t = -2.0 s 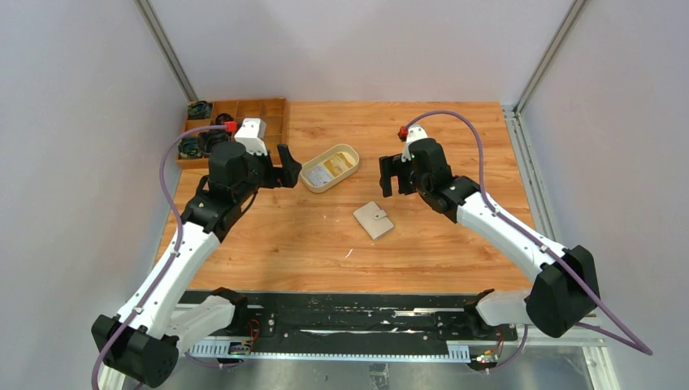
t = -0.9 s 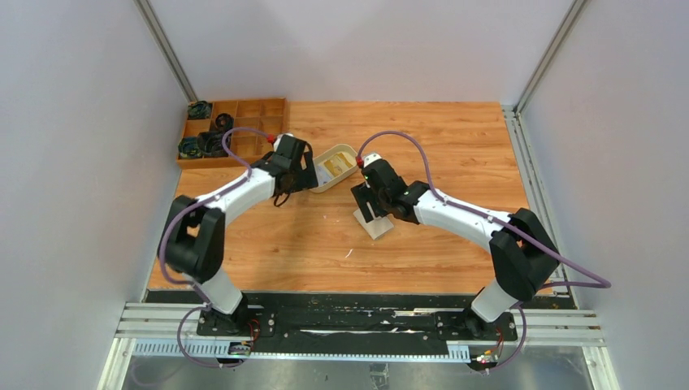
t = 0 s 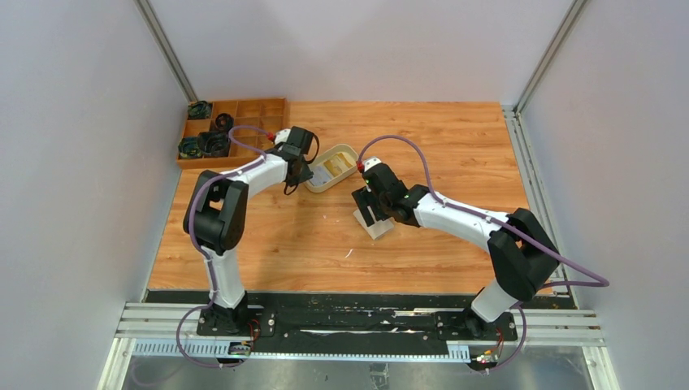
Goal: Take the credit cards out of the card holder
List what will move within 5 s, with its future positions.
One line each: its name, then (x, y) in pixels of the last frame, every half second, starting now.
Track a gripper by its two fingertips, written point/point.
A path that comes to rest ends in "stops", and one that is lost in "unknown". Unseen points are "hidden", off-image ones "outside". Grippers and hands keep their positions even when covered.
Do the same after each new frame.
beige card holder: (374, 220) (374, 220) (374, 220) (374, 220) (371, 218) (367, 216) (361, 214) stops
robot's left gripper: (297, 181)/(304, 177) (304, 175)/(304, 175) (309, 167)/(309, 167) (301, 164)/(322, 161) (292, 150)/(318, 146) (298, 186)/(324, 183) (314, 192)/(338, 189) (328, 206)/(349, 202) (340, 208)/(350, 206) (348, 206)/(350, 206) (349, 205)/(350, 205)
robot's right gripper: (368, 214)/(390, 203) (368, 214)/(390, 203) (371, 221)/(392, 209) (372, 220)/(388, 212) (371, 217)/(385, 210) (367, 215)/(381, 209) (368, 211)/(372, 210) (370, 215)/(370, 215) (364, 219)/(377, 214) (359, 211)/(374, 202) (359, 211)/(368, 205)

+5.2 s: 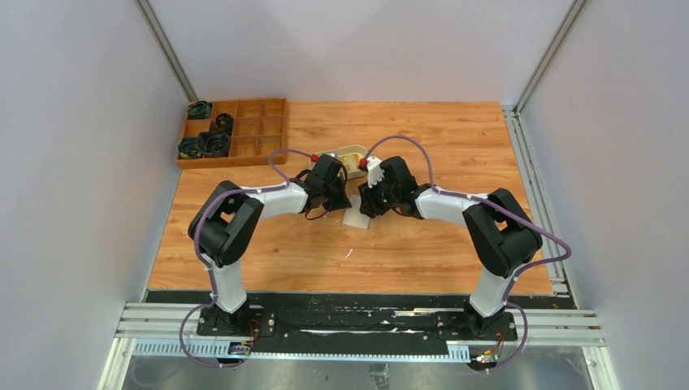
robot's left gripper: (349, 205)/(350, 205) (349, 205)/(349, 205) (348, 204)/(348, 204) (348, 204)/(348, 204) (347, 204)/(348, 204) (347, 204)/(347, 203) (347, 203)/(347, 203) (347, 204)/(347, 203) (334, 205)/(350, 202) (336, 210)/(354, 206) (346, 203)/(360, 197)
robot's right gripper: (361, 211)/(367, 206) (361, 212)/(361, 212) (365, 215)/(365, 215) (371, 223)/(373, 221) (364, 220)/(379, 216) (367, 224)/(381, 225) (365, 223)/(376, 224) (366, 222)/(371, 222) (373, 222)/(373, 222) (374, 211)/(374, 211) (376, 214)/(376, 214)

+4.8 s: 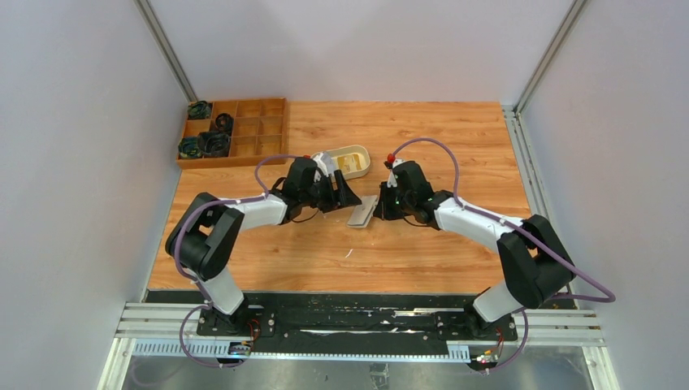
robot's left gripper: (346, 206)/(361, 201) (349, 203)/(362, 199) (351, 206)/(364, 203) (350, 210)/(360, 208) (351, 209)/(357, 207) (353, 207)/(355, 207) (353, 204)/(353, 204) (347, 203)/(347, 203) (343, 204)/(343, 204) stops
robot's right gripper: (375, 213)/(375, 213) (375, 214)/(375, 214) (373, 208)/(373, 208) (377, 208)/(377, 208) (386, 219)/(386, 219) (387, 223)/(387, 223) (383, 225)/(399, 223) (380, 201)/(400, 199) (347, 202)/(369, 200) (346, 204)/(368, 203) (346, 208)/(368, 207)

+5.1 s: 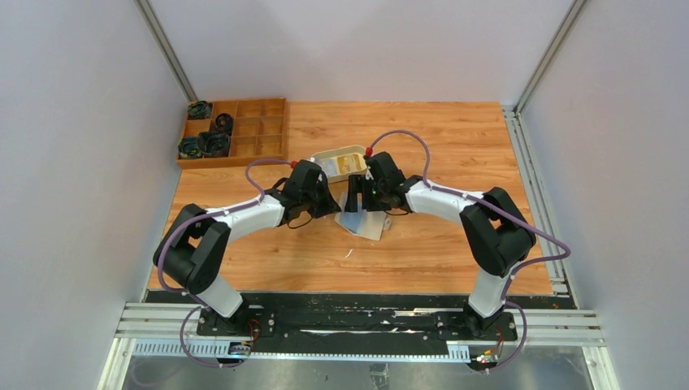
robot's right gripper: (347, 209)/(369, 207) (344, 206)/(366, 204) (345, 211)/(367, 207) (351, 212)/(374, 206) (349, 209)/(373, 200) (348, 203)/(372, 197) (345, 210)/(362, 211) (348, 213)/(364, 217) (345, 211)/(360, 217) (343, 207)/(352, 217) (342, 204)/(350, 214)

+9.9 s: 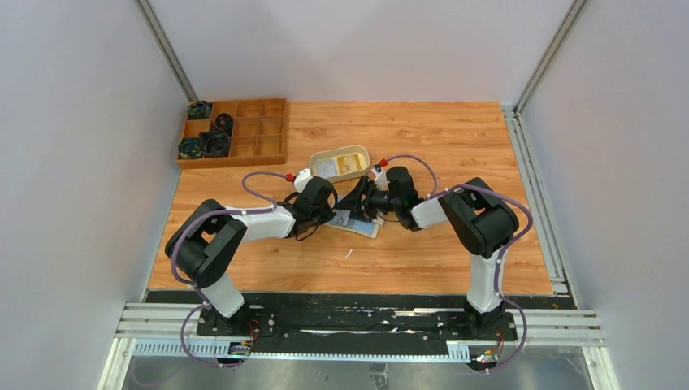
beige card holder: (354, 218) (355, 218) (355, 218) (355, 218) (353, 218) (339, 226) stops
silver-white credit card: (343, 213) (347, 215) (353, 215) (360, 216) (365, 218) (348, 175) (334, 154) (326, 162) (324, 166) stops
robot's left gripper: (331, 214)/(331, 214) (332, 214)/(332, 214) (332, 214)/(332, 214) (332, 214)/(332, 214) (329, 215)/(329, 214) (311, 224)/(311, 224) stops
robot's right gripper: (335, 207)/(342, 214) (338, 206)/(345, 214) (346, 210)/(353, 217) (354, 218)/(355, 219) (363, 224)/(363, 224) (355, 186)/(355, 186) (339, 162)/(339, 162) (326, 167)/(326, 167) (326, 175)/(326, 175) (324, 177)/(332, 178) (320, 169)/(332, 169)

